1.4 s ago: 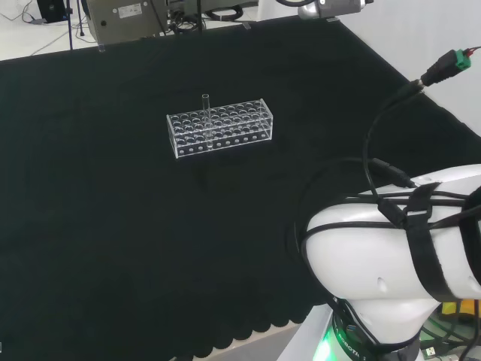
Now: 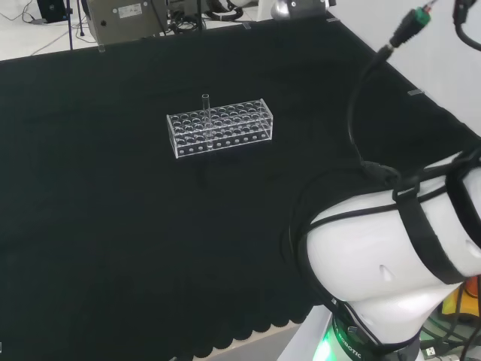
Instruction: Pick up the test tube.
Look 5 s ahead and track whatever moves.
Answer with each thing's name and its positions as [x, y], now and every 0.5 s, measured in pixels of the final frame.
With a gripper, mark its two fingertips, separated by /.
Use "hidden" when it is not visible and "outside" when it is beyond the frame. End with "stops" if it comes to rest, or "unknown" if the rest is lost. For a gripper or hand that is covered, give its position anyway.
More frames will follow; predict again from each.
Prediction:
robot gripper: [212, 12]/[215, 4] [203, 27]/[206, 15] [197, 41]/[200, 29] [194, 60]/[197, 47] [193, 80]/[196, 66] [198, 96]/[201, 81] [202, 105]/[204, 89] [202, 111]/[203, 96] [200, 114]/[201, 100] [199, 113]/[200, 103] [198, 110]/[198, 103]

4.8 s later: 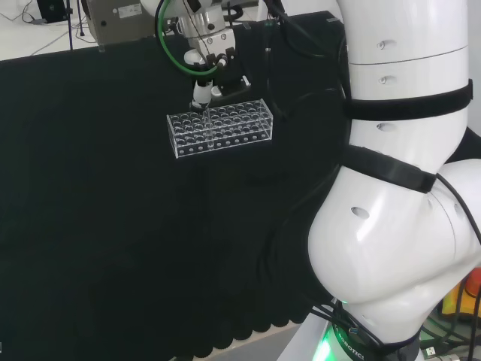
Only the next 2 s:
clear glass test tube: [208, 122] [207, 118] [207, 113] [206, 109] [205, 102]
robot gripper: [198, 112]/[198, 105] [196, 107]/[197, 100] [196, 103]/[197, 96] [196, 100]/[196, 93] [194, 91]/[195, 85]

